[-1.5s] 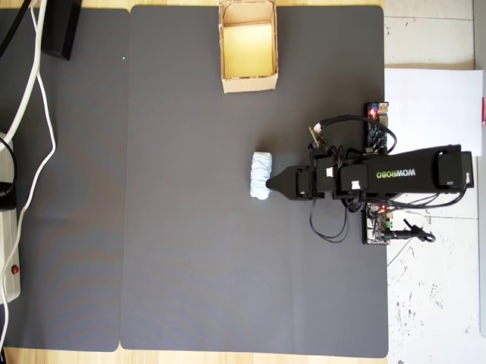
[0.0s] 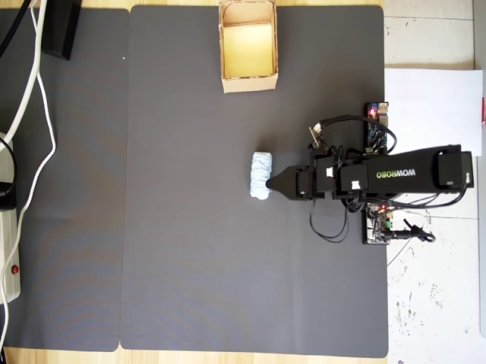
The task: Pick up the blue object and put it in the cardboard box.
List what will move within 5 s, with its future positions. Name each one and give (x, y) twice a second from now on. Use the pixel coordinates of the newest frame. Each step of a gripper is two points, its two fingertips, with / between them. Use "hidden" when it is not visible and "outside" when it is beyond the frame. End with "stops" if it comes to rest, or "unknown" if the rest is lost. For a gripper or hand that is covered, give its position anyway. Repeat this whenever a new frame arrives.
light blue yarn spool: (260, 175) (260, 175) (260, 175) (260, 175) (260, 175) (260, 175) (260, 175) (260, 175) (259, 176) (257, 172) (254, 147)
black robot gripper: (267, 184)/(270, 184) (267, 184)/(270, 184) (267, 184)/(270, 184) (267, 184)/(270, 184) (265, 180)/(269, 181) (261, 175)/(273, 178) (258, 173)/(280, 176) (251, 172)/(278, 175) (247, 173)/(271, 176) (247, 169)/(267, 172) (245, 143)/(262, 149)

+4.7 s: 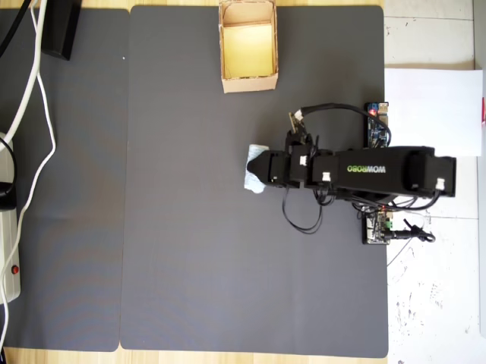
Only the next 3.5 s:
light blue yarn spool: (257, 168) (251, 129) (245, 83) (244, 48) (247, 45) (249, 54) stops
black robot gripper: (247, 165)/(266, 169) (243, 123)/(260, 132) (239, 74)/(253, 88) (243, 37)/(254, 60) (243, 30)/(252, 55) (241, 91)/(248, 106) (251, 150)/(257, 156) (265, 180)/(269, 181)

